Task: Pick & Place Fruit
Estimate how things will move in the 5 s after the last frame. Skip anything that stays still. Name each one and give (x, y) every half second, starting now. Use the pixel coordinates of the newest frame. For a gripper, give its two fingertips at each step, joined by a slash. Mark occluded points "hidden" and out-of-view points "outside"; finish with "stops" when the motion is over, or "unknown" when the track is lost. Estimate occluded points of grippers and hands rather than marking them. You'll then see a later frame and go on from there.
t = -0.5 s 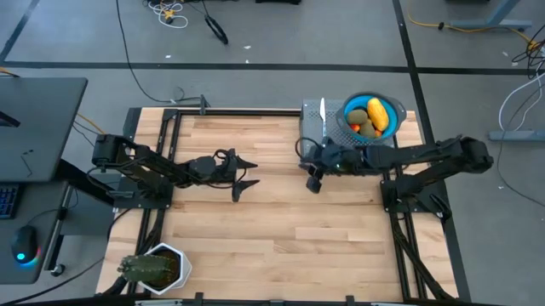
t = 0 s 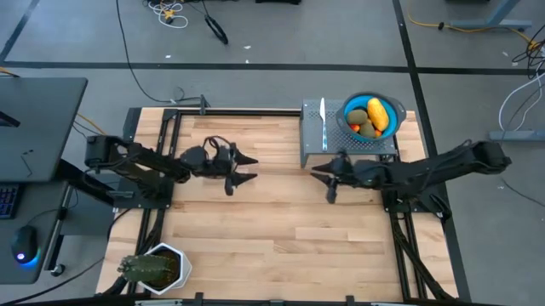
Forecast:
robot's left gripper: (259, 162)/(258, 175) (246, 159)/(246, 162) (232, 168)/(232, 168) (227, 167)/(227, 167) (218, 171)/(218, 171) (216, 179)/(216, 180) stops
robot's right gripper: (309, 173)/(311, 168) (330, 177)/(331, 172) (335, 179)/(336, 174) (337, 179)/(338, 174) (340, 178)/(342, 173) (341, 176)/(341, 176) (339, 180)/(339, 180) (337, 177)/(337, 177) (338, 172)/(338, 172) (339, 175)/(339, 175) (339, 179)/(339, 179)

